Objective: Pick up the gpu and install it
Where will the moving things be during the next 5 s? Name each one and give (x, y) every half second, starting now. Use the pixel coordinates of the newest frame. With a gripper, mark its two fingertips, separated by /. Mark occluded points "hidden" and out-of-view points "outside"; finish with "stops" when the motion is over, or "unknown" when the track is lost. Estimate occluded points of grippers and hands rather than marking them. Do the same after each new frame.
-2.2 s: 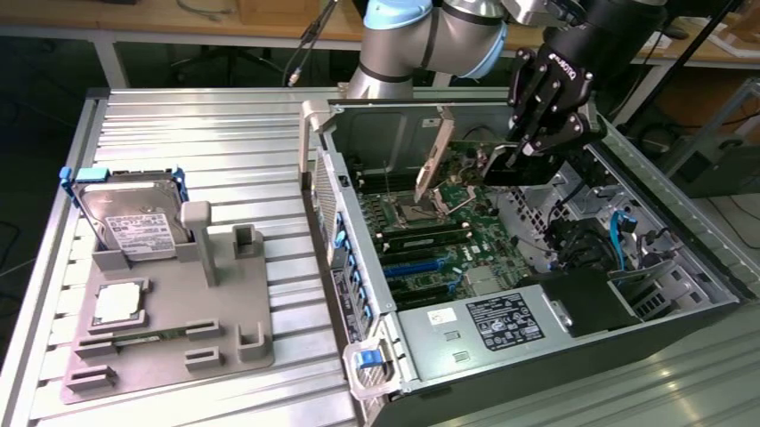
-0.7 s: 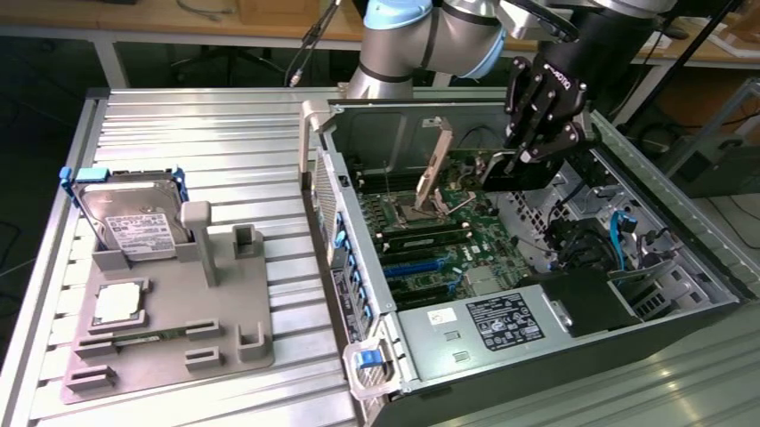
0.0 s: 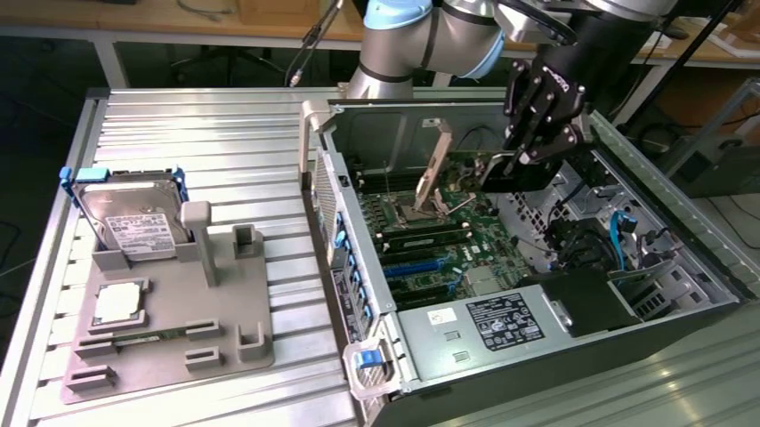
graphics card with metal bracket: (486, 171) (480, 176) (476, 180) (474, 183) stops
gripper: (506, 159)/(512, 170) (499, 164)/(505, 175) (495, 169)/(501, 180) (494, 172)/(500, 183) stops

